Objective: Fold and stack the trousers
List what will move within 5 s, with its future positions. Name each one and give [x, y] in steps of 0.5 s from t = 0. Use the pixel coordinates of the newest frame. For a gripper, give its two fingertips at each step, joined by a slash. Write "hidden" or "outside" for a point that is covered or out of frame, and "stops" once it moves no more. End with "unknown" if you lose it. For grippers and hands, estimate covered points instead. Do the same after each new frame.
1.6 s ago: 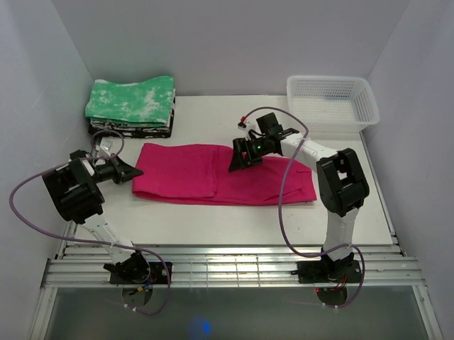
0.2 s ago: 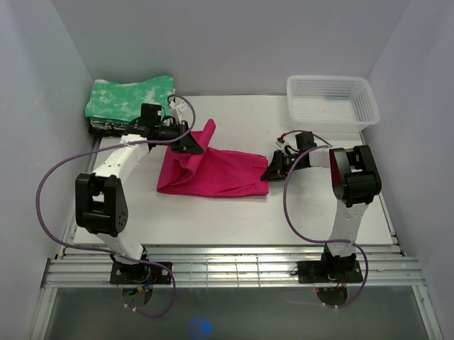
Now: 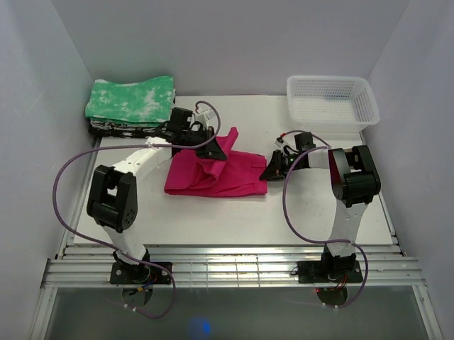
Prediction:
robot's left gripper: [227, 159]/[227, 159] [246, 175]/[246, 175] [254, 170]/[254, 170] [258, 177]/[258, 177] [260, 176]/[260, 176] [258, 171]/[258, 171] [260, 171]/[260, 171] [249, 169]/[266, 164] [208, 149]/[219, 148] [199, 175]/[205, 170] [185, 173]/[192, 165]
robot's right gripper: [259, 179]/[259, 179] [257, 179]/[257, 179] [256, 180]/[256, 180] [256, 180]/[256, 180] [256, 181]/[256, 181] [256, 180]/[256, 180] [256, 180]/[256, 180] [259, 176]/[268, 180] [268, 157]/[274, 158] [238, 183]/[241, 184] [245, 178]/[250, 175]

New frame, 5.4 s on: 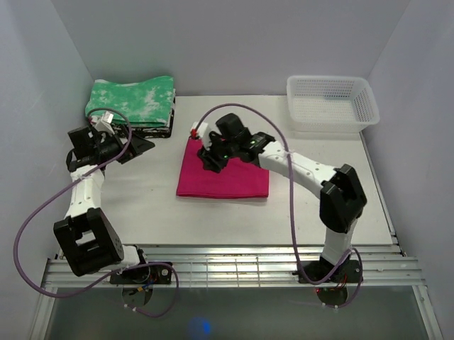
pink trousers: [223, 167] [223, 167] [224, 167] [227, 165] [227, 165] [228, 166] [226, 157] [211, 130] [200, 106] [193, 99] [185, 95]
robot's left gripper: [142, 151]/[153, 144] [127, 169]/[135, 158] [136, 176]/[143, 166] [172, 186]/[180, 175] [184, 174]/[189, 162] [198, 181]/[202, 169] [205, 171]/[205, 169] [191, 126]/[194, 126] [177, 98]/[180, 99] [170, 88]/[172, 89] [158, 85]/[161, 85]
robot's right gripper: [204, 168]/[208, 158] [180, 197]/[183, 188] [183, 191]/[183, 191] [183, 175]/[184, 175] [186, 178]/[186, 178] [185, 181]/[186, 181] [187, 184]/[193, 170] [231, 156]/[244, 139] [237, 156]/[250, 140] stops

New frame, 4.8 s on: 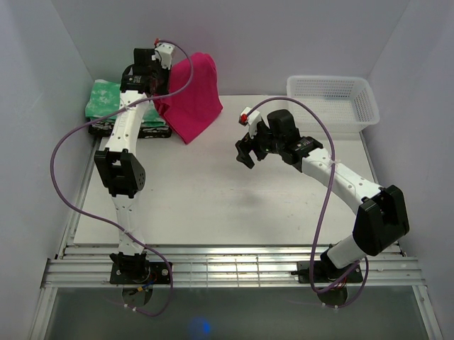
pink trousers: [189, 98] [180, 91] [186, 88] [182, 85] [182, 83] [184, 78] [176, 71] [146, 81] [130, 92] [125, 94] [119, 93]
robot's left gripper: [164, 86]/[168, 87] [163, 88]/[166, 88] [166, 74]/[170, 73] [161, 73]/[164, 72] [161, 68]/[164, 67] [165, 62]/[168, 61] [148, 55]/[152, 54] [107, 84]/[110, 82] [93, 108]/[103, 100] [82, 91]/[104, 88] [148, 94]/[166, 100]
robot's right gripper: [237, 158]/[250, 142] [237, 158]/[250, 142] [237, 159]/[250, 142] [237, 160]/[249, 143] [237, 160]/[249, 143] [236, 160]/[249, 143] [236, 160]/[248, 144] [236, 162]/[248, 146] [235, 163]/[247, 147] [233, 165]/[245, 150] [232, 164]/[244, 149]

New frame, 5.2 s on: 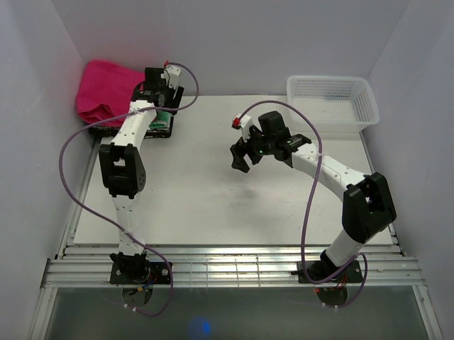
pink trousers: [116, 93] [116, 93] [116, 93] [116, 93] [116, 93] [116, 93] [116, 93] [116, 93] [120, 93] [132, 93] [132, 94]
robot's left gripper: [157, 102]/[174, 108] [151, 105]/[165, 111] [146, 92]/[161, 98] [144, 89]/[158, 94] [144, 100]/[158, 107] [143, 103]/[158, 110] [143, 103]/[158, 111] [145, 102]/[147, 103] [150, 97]/[151, 98] [154, 92]/[170, 102] [155, 82]/[176, 91]

